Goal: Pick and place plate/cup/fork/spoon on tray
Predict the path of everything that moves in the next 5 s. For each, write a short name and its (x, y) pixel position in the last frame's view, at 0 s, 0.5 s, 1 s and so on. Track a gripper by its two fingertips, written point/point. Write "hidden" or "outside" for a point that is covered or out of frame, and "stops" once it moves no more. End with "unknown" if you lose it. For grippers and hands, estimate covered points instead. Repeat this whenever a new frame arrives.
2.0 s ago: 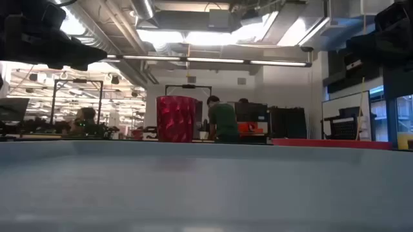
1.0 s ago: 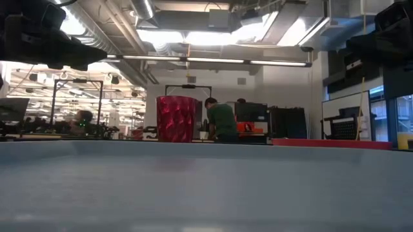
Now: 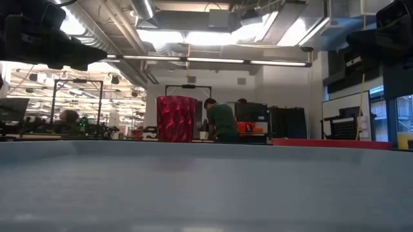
robot's left gripper: (106, 53)/(103, 52) (105, 48)/(102, 46) (102, 11)/(99, 8) (102, 10)/(99, 7) (107, 15)/(105, 12) stops
robot's right gripper: (353, 40)/(350, 42) (351, 12)/(348, 14) outside (311, 40)/(312, 40) (291, 102)/(292, 103) (291, 122)/(291, 122) (287, 125)/(287, 125) (287, 129)/(288, 130) (288, 132)/(290, 133) (287, 132)/(290, 132) (289, 137)/(297, 137)

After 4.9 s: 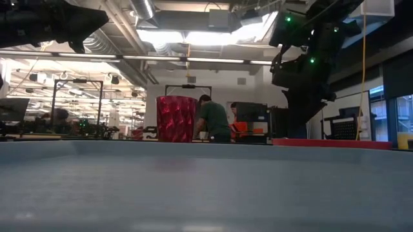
red plate: (332, 144) (332, 144) (330, 143) (312, 120) (289, 91) (286, 91) (278, 88) (274, 95) (279, 138) (273, 153) (273, 156)
robot's right gripper: (287, 132)/(294, 133) (292, 156)/(299, 154) (290, 151)/(292, 150) (276, 116)/(276, 116) (280, 47)/(280, 47) (288, 29)/(288, 29) (244, 28)/(244, 30) (258, 47)/(258, 58) (252, 45)/(253, 68) (191, 34)/(196, 40) (180, 50)/(182, 52)

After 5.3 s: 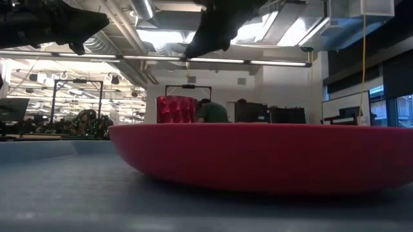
robot's left gripper: (108, 19)/(106, 16) (107, 16)/(106, 13) (128, 5)/(127, 2) (180, 50)/(179, 48) (182, 87)/(181, 86) (183, 88)/(182, 87) (177, 97)/(175, 97) (181, 95)/(180, 96) (173, 100)/(172, 101) (170, 102)/(168, 102) (171, 107)/(170, 108)
robot's right gripper: (185, 52)/(186, 55) (293, 23)/(295, 23) (312, 48)/(315, 49) (312, 59)/(315, 60) (314, 62)/(317, 63) (314, 62)/(317, 63) (315, 63)/(318, 64) stops

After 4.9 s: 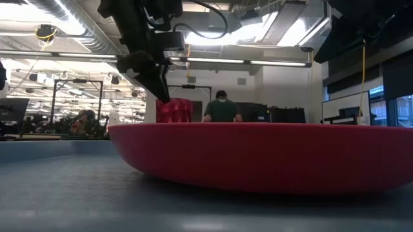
red textured translucent cup: (174, 121) (180, 101) (144, 96) (108, 92) (107, 104) (107, 111) stops
robot's left gripper: (171, 103)/(170, 103) (181, 89)/(181, 89) (139, 37)/(139, 37) (108, 65)/(108, 64) (104, 89)/(102, 89) (107, 85)/(106, 84) (113, 87)/(108, 83) (123, 63)/(119, 55) (80, 31)/(72, 23) (12, 19)/(0, 11) outside
robot's right gripper: (316, 65)/(319, 66) (316, 64)/(319, 66) (316, 65)/(319, 66) (314, 63)/(317, 65) (313, 62)/(316, 64) (313, 62)/(316, 64) (313, 62)/(316, 64) (313, 62)/(316, 64) (327, 71)/(329, 75) (401, 94)/(408, 98) outside

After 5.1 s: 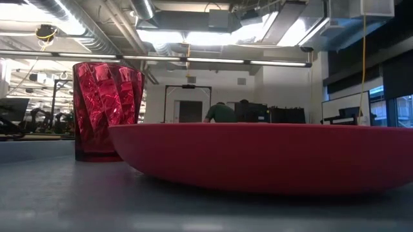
metal spoon: hidden hidden hidden hidden hidden hidden hidden hidden hidden (27, 108) (32, 121)
robot's left gripper: outside outside outside outside outside outside outside outside outside outside (43, 117)/(45, 117)

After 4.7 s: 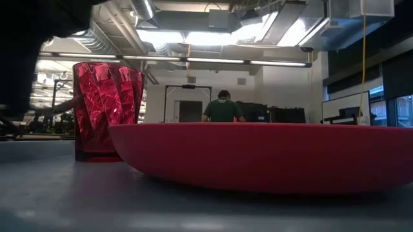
metal spoon: (27, 108) (35, 130) (41, 148) (43, 162) stops
metal fork: hidden hidden hidden hidden hidden hidden hidden hidden hidden (408, 83) (398, 108)
robot's left gripper: (15, 118)/(16, 117) (14, 143)/(15, 143) (25, 162)/(27, 162) (15, 164)/(28, 162) outside/(8, 107) outside outside outside outside outside outside

